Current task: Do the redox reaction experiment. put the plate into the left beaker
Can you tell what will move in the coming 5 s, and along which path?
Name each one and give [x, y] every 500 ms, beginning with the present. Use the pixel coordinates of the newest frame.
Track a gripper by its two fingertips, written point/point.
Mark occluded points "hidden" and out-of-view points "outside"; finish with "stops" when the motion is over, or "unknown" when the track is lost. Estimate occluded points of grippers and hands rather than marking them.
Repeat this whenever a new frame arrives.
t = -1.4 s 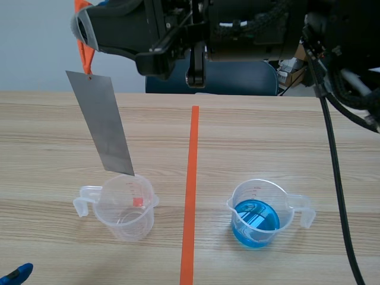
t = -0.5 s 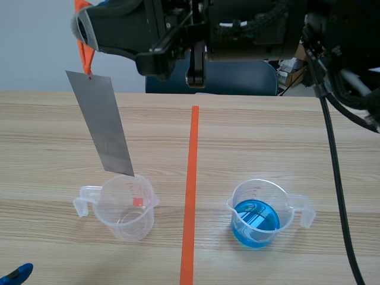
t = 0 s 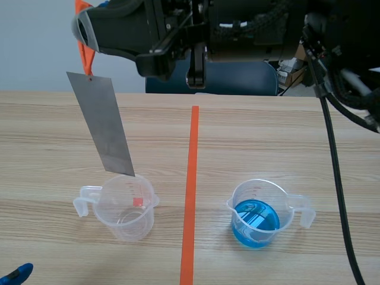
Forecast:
metal plate with orange loop: [103, 121] [106, 123] [110, 124] [115, 131] [122, 140] [123, 145] [120, 141] [116, 138] [115, 130] [118, 116] [121, 102]
robot's right gripper: [87, 29]/[88, 28] [93, 36]/[94, 36] [93, 36]/[94, 36] [101, 58]/[102, 57] [115, 71]/[115, 70] [108, 87]/[109, 87] [108, 90]/[109, 89] [106, 73]/[107, 73] [111, 45]/[112, 44] outside [114, 6]/[114, 6]

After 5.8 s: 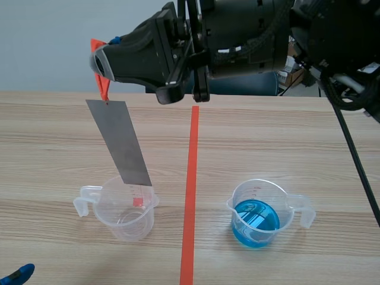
metal plate with orange loop: [121, 140] [113, 141] [121, 156] [116, 174] [119, 185] [119, 190] [118, 190] [118, 195] [116, 215] [117, 227] [129, 219]
robot's right gripper: [104, 63]/[104, 63] [98, 68]/[99, 68] [104, 90]/[105, 89] [105, 110]/[105, 109] [101, 130]/[101, 129] [105, 136]/[106, 135] [98, 140]/[99, 140] [85, 156]/[113, 126] [79, 159]/[116, 120] stops

